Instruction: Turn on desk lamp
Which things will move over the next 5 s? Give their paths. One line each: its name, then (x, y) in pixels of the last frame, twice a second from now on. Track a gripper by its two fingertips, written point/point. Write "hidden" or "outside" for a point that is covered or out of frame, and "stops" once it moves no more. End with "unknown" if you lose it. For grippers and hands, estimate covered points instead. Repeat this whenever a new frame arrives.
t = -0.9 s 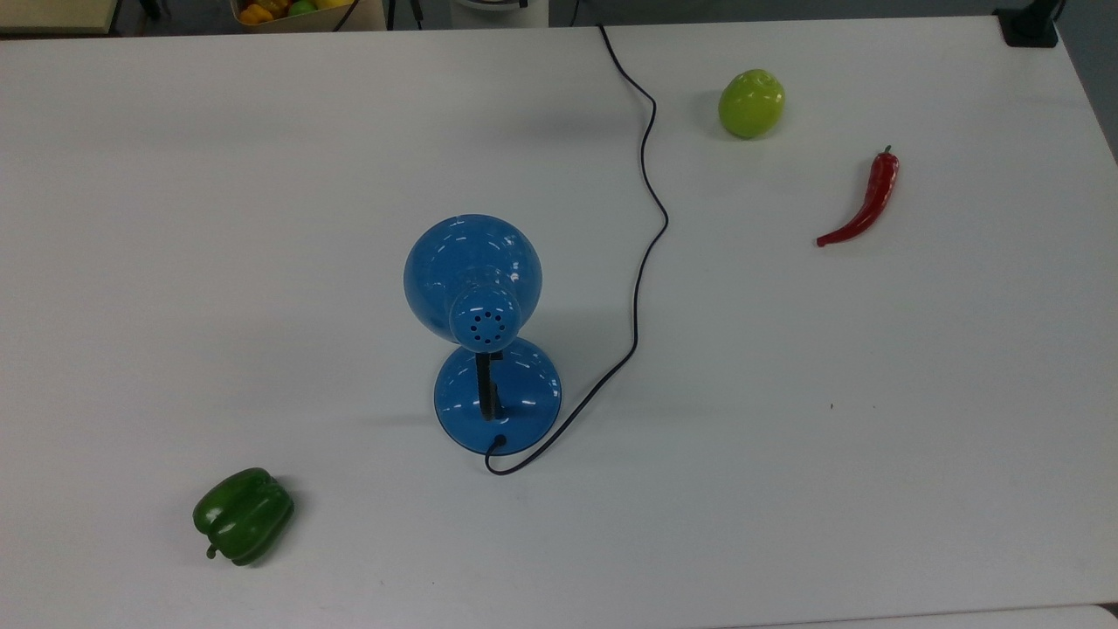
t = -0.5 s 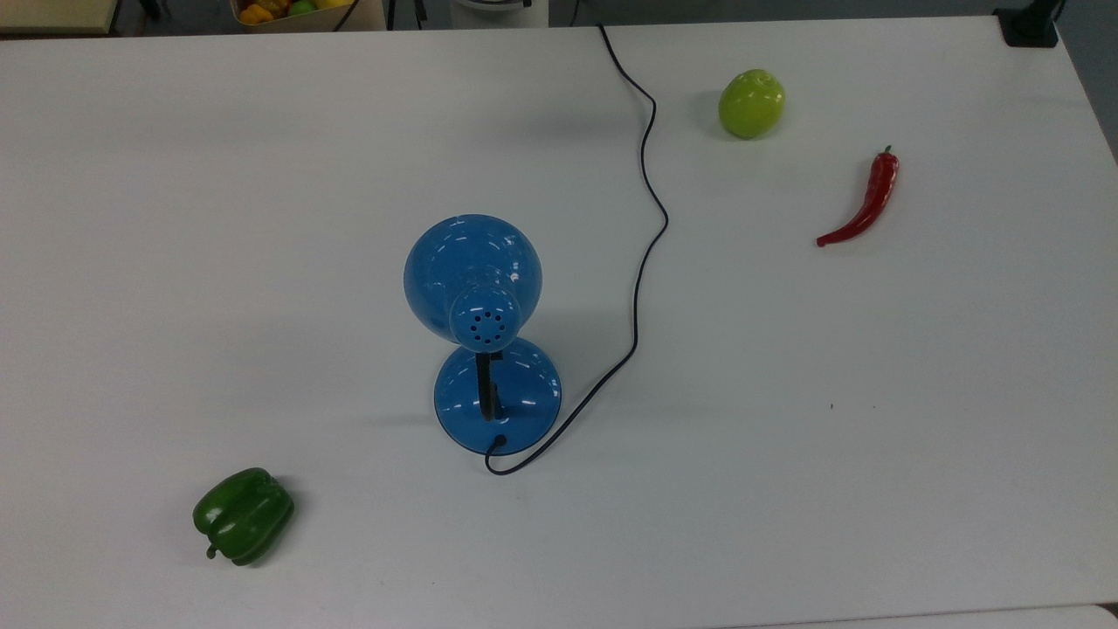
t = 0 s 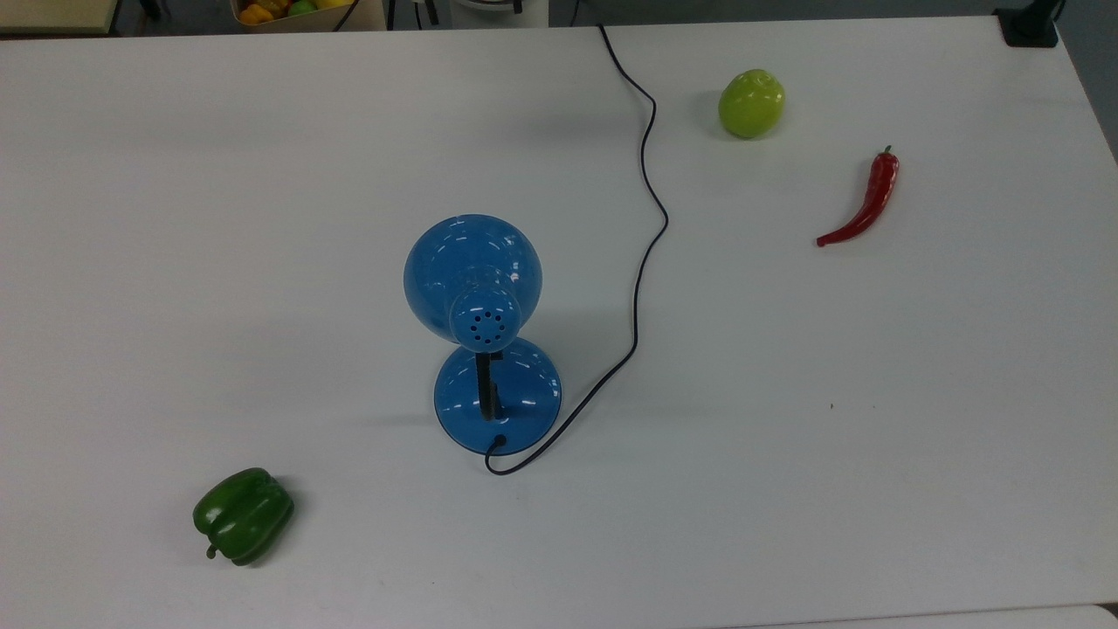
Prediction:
black two-finger robot gripper: (433, 21)/(517, 11) (458, 27)/(497, 22) (476, 46)/(485, 45) (478, 93)/(487, 93) (479, 167)/(486, 167) (477, 247)/(486, 247) (477, 297)/(484, 297) (480, 330)/(487, 330) (487, 342)/(494, 342) (489, 348)/(496, 348) (489, 356)/(496, 356)

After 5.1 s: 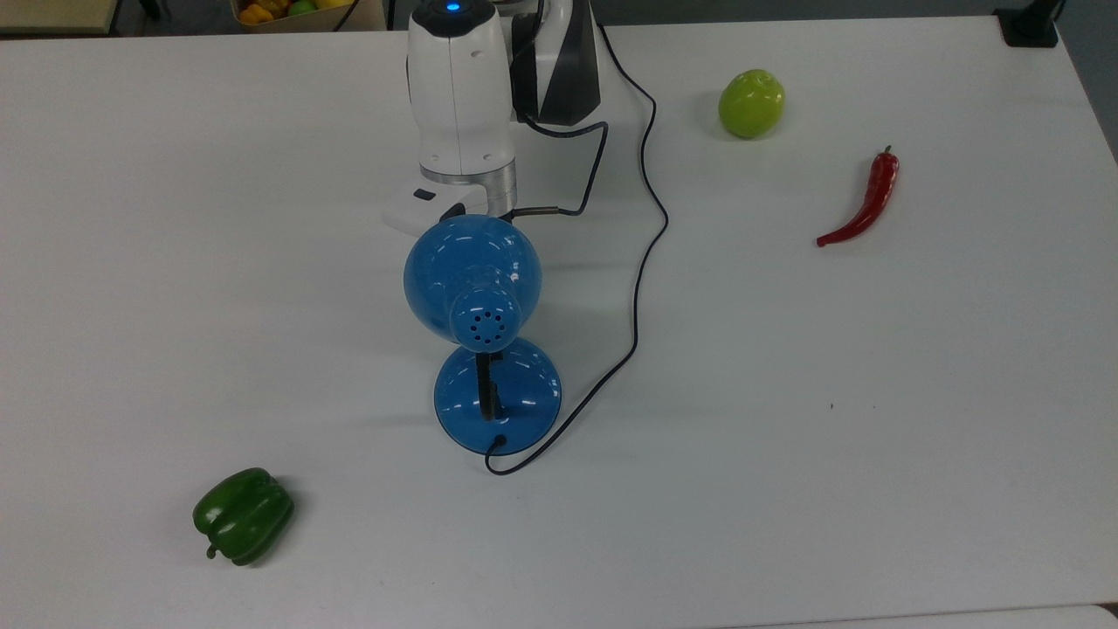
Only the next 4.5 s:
black two-finger robot gripper: (489, 356)/(496, 356) (493, 359)/(500, 359) (494, 360)/(501, 360) (494, 361)/(501, 361) (496, 365)/(503, 365) (495, 354)/(502, 354) (499, 293)/(506, 293) (501, 188)/(521, 186) (486, 108)/(535, 105) outside

